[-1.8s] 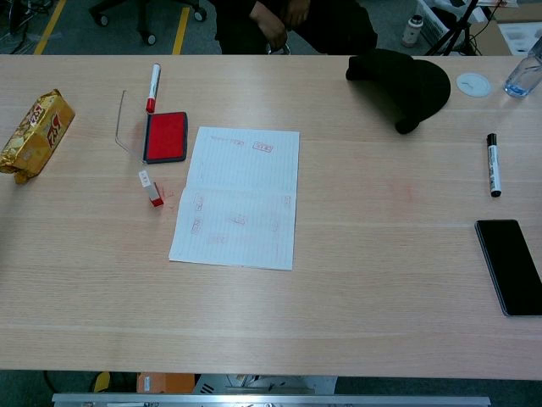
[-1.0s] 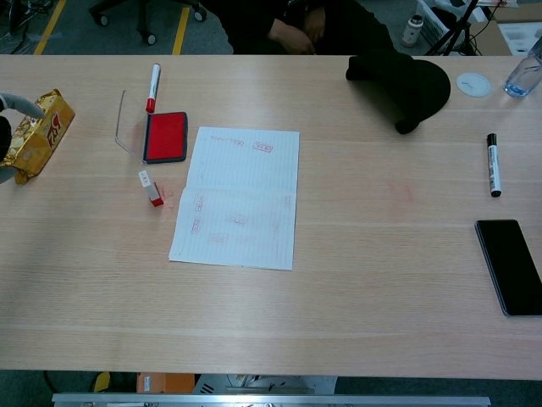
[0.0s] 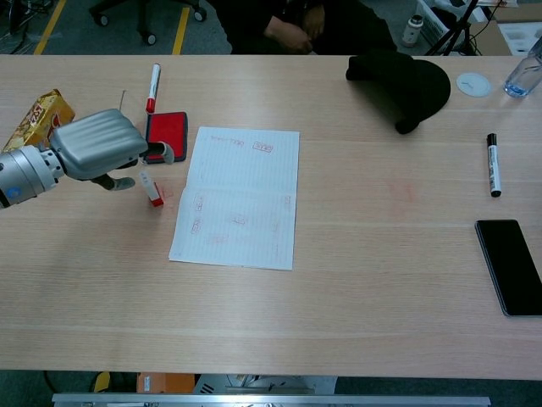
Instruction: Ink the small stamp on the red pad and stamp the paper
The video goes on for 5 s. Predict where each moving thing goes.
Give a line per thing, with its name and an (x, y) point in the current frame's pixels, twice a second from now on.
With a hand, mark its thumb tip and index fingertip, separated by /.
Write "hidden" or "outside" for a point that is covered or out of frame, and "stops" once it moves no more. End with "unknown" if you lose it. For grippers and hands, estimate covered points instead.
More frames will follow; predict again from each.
small white and red stamp: (151, 189) (147, 191) (143, 193) (140, 194) (136, 198) stops
silver robot hand: (133, 182)/(169, 161) (120, 193)/(155, 172) (111, 201)/(144, 182) (116, 203)/(146, 186) (111, 209)/(140, 193) (119, 206)/(140, 193) (124, 204)/(142, 195) (127, 203)/(145, 196) (129, 201)/(145, 196) (127, 200)/(141, 195) (126, 199)/(137, 196)

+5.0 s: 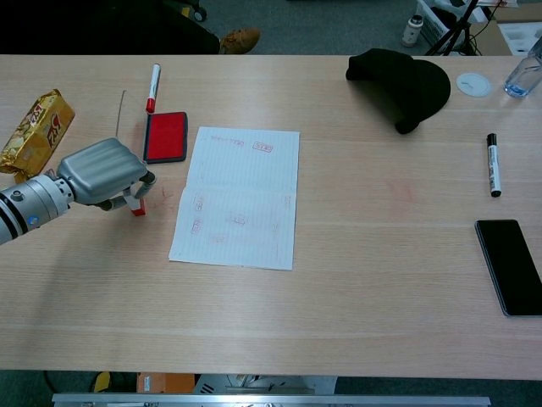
small white and red stamp: (134, 199) (134, 198) (134, 183) (152, 146) (161, 129) (159, 130) (156, 134) (158, 136) (163, 133) (184, 137) (207, 152)
silver robot hand: (126, 199)/(137, 196) (126, 198)/(137, 195) (127, 181)/(138, 178) (145, 144)/(156, 141) (154, 128)/(165, 123) (152, 128)/(163, 125) (150, 132)/(160, 130) (152, 135)/(162, 132) (156, 132)/(167, 130) (177, 134)/(188, 132) (200, 149)/(211, 147)

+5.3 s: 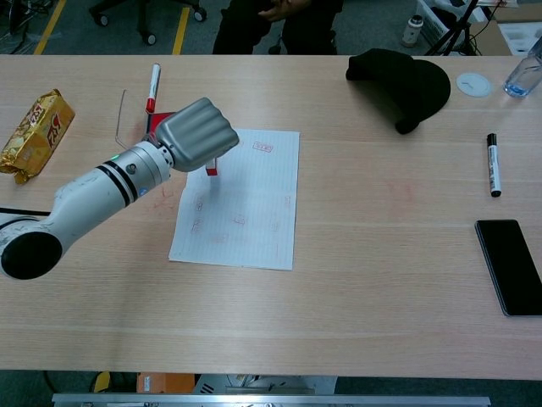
small white and red stamp: (210, 159) (207, 166) (208, 169) (209, 165) (209, 154) (209, 142) (207, 148) (208, 150) (208, 150) (209, 149) (219, 149)
silver robot hand: (203, 156)/(214, 153) (201, 164)/(212, 161) (202, 167)/(213, 165) (202, 163)/(213, 160) (203, 152)/(214, 149) (202, 141)/(213, 138) (202, 147)/(213, 144) (202, 148)/(213, 146) (202, 149)/(213, 147) (202, 147)/(214, 145) (212, 147)/(224, 144)
human hand on the right: (259, 14)/(268, 20) (257, 12)/(266, 19) (257, 10)/(267, 18) (261, 10)/(272, 17) (269, 10)/(279, 17) (275, 10)/(285, 16) stops

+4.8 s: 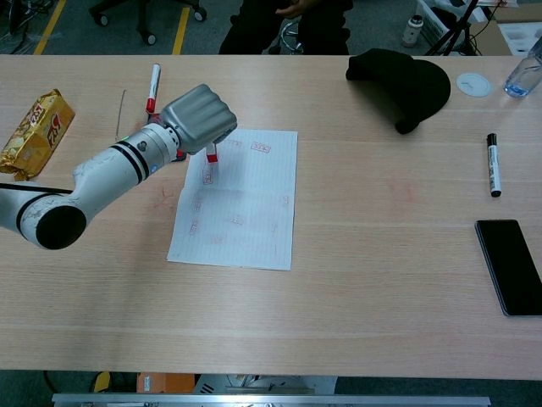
small white and red stamp: (210, 145) (233, 155) (232, 165) (232, 169) (232, 169) (220, 153) (184, 152) (145, 168) (127, 180) (127, 185) (128, 186)
silver robot hand: (203, 143)/(215, 141) (226, 153)/(237, 150) (226, 164)/(237, 161) (226, 169)/(237, 166) (226, 168)/(237, 166) (213, 152)/(224, 150) (176, 151)/(187, 148) (137, 167)/(149, 164) (119, 179)/(130, 176) (115, 180)/(127, 175) (94, 167)/(113, 148)

